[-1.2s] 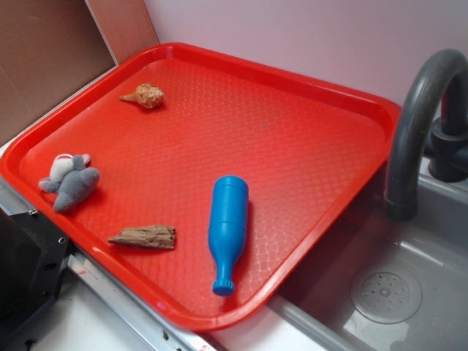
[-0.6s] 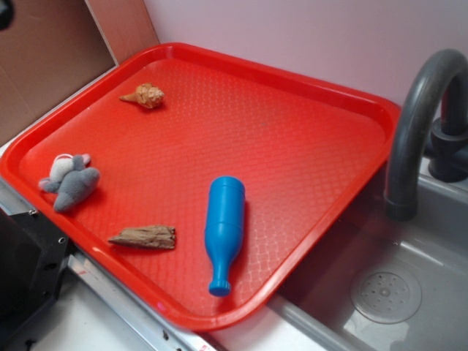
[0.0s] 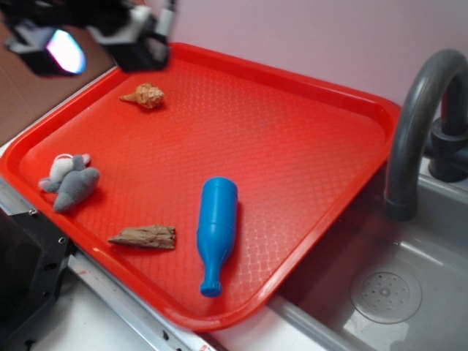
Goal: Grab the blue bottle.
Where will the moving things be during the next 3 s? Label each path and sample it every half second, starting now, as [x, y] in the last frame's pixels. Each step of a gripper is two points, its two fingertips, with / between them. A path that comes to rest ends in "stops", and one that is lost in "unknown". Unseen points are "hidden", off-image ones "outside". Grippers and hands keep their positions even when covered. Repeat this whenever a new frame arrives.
blue plastic bottle: [217, 230] [219, 230] [219, 230] [218, 231] [217, 235] [170, 171] [123, 108]
robot's right gripper: [78, 79]/[146, 74] [158, 140]/[228, 130] [183, 189]/[251, 183] [191, 223]/[254, 219] [203, 232]/[259, 229] [184, 212]/[231, 209] [144, 113]/[183, 107]

